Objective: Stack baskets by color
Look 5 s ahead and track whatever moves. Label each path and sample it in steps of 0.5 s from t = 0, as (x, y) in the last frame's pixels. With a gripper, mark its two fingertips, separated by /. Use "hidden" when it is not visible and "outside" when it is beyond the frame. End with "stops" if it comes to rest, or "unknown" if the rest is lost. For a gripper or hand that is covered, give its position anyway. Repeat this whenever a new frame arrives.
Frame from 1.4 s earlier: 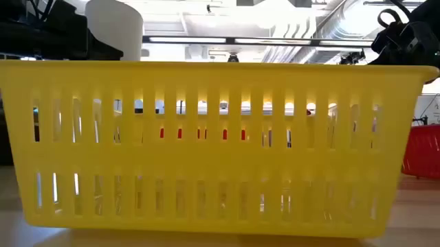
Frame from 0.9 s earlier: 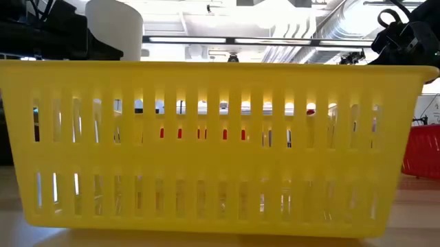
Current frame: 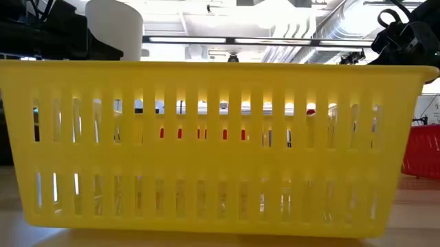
robot's right gripper: (343, 81)/(339, 88) (343, 81)/(339, 88) (343, 81)/(339, 88) (343, 81)/(339, 88) (343, 81)/(339, 88) (343, 81)/(339, 88) (343, 81)/(339, 88) (343, 81)/(339, 88) (343, 81)/(339, 88) (338, 76)/(336, 84) (336, 73)/(335, 81)

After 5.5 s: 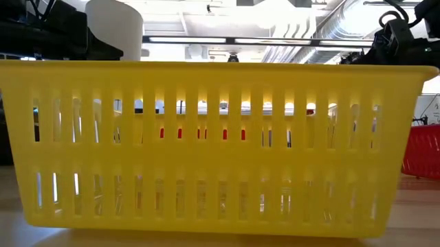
translucent gray basket: hidden hidden hidden hidden hidden hidden hidden hidden hidden (331, 113) (300, 89)
robot's left gripper: (120, 57)/(123, 53) (120, 57)/(123, 53) (120, 56)/(123, 53) (120, 61)/(123, 59) (119, 73)/(122, 71) (123, 71)/(123, 66) (123, 70)/(123, 65) (122, 74)/(122, 69) stops
robot's right gripper: (334, 75)/(334, 83) (332, 76)/(335, 85) (330, 64)/(335, 71) (314, 73)/(320, 77) (322, 89)/(325, 91) (328, 111)/(329, 111) (332, 133)/(333, 130) (335, 141)/(335, 139) (336, 139)/(336, 139) (307, 99)/(307, 99) (271, 56)/(271, 56)

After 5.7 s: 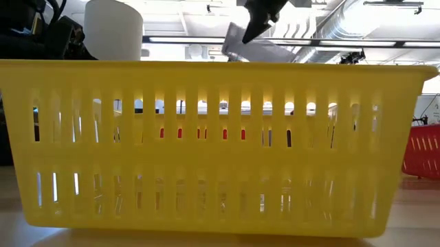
translucent gray basket: (257, 54) (242, 88) (239, 114) (240, 122) (242, 128) (242, 132) hidden hidden hidden hidden hidden
robot's right gripper: (243, 44)/(243, 44) (228, 74)/(228, 74) (227, 91)/(227, 91) (228, 108)/(228, 108) (231, 114)/(231, 113) (233, 110)/(233, 108) (235, 101)/(236, 100) (233, 91)/(232, 94) (233, 111)/(232, 113) (229, 120)/(229, 120) (225, 114)/(226, 114)

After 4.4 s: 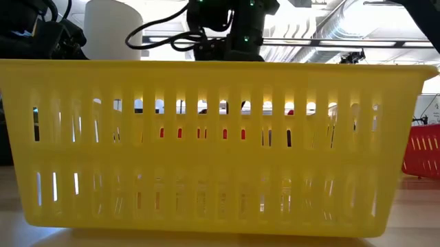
red basket: (141, 145) (141, 145) (141, 145) (141, 145) (141, 145) (141, 145) (141, 145) (141, 145) (141, 145) (141, 145) (170, 131)
robot's left gripper: (119, 85)/(118, 80) (119, 85)/(118, 80) (123, 42)/(120, 36) (149, 38)/(147, 33) (169, 33)/(166, 26) (167, 43)/(160, 36) (160, 89)/(152, 84) (163, 114)/(155, 113) (169, 141)/(162, 144) (168, 141)/(168, 141) (186, 111)/(186, 111)
robot's right gripper: (230, 120)/(229, 120) (228, 118)/(228, 119) (228, 94)/(229, 92) (251, 87)/(251, 83) (268, 68)/(270, 64) (274, 51)/(278, 49) (272, 53)/(278, 51) stops

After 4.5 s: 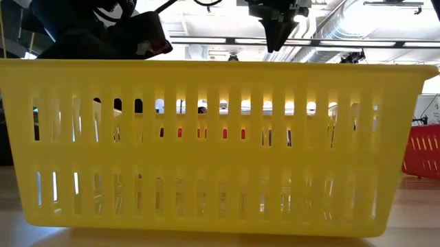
red basket: (141, 145) (170, 131) (200, 117) (213, 115) (214, 121) (215, 126) (215, 134) (214, 141) stops
robot's left gripper: (168, 141)/(168, 141) (186, 111)/(186, 111) (209, 87)/(209, 87) (204, 106)/(204, 106) (205, 111)/(205, 111) (206, 113)/(206, 113) (208, 111)/(208, 112) (207, 111)/(207, 113) (196, 97)/(196, 99) (191, 77)/(191, 76) (183, 79)/(183, 77)
robot's right gripper: (271, 52)/(276, 51) (270, 52)/(275, 51) (271, 48)/(277, 47) (271, 46)/(276, 45) (269, 46)/(275, 45) (266, 45)/(272, 44) (265, 45)/(271, 44) (265, 44)/(271, 43) (273, 44)/(279, 45) (314, 43)/(317, 45) (422, 31)/(421, 36)

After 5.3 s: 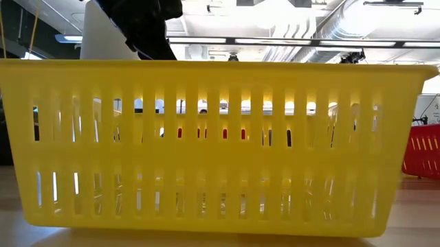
yellow basket: hidden hidden hidden hidden hidden hidden hidden hidden (386, 29) (325, 34) (385, 77)
robot's left gripper: (182, 77)/(182, 74) (187, 72)/(187, 69) (196, 63)/(197, 59) (207, 49)/(209, 43) (210, 44)/(213, 38) (210, 44)/(213, 38) (210, 45)/(212, 39) (210, 45)/(211, 41) (207, 49)/(207, 47) (196, 64)/(194, 62) (196, 64)/(194, 61)
robot's right gripper: outside outside outside outside outside outside outside outside (400, 22)/(400, 22) (321, 45)/(321, 45) (379, 77)/(379, 77)

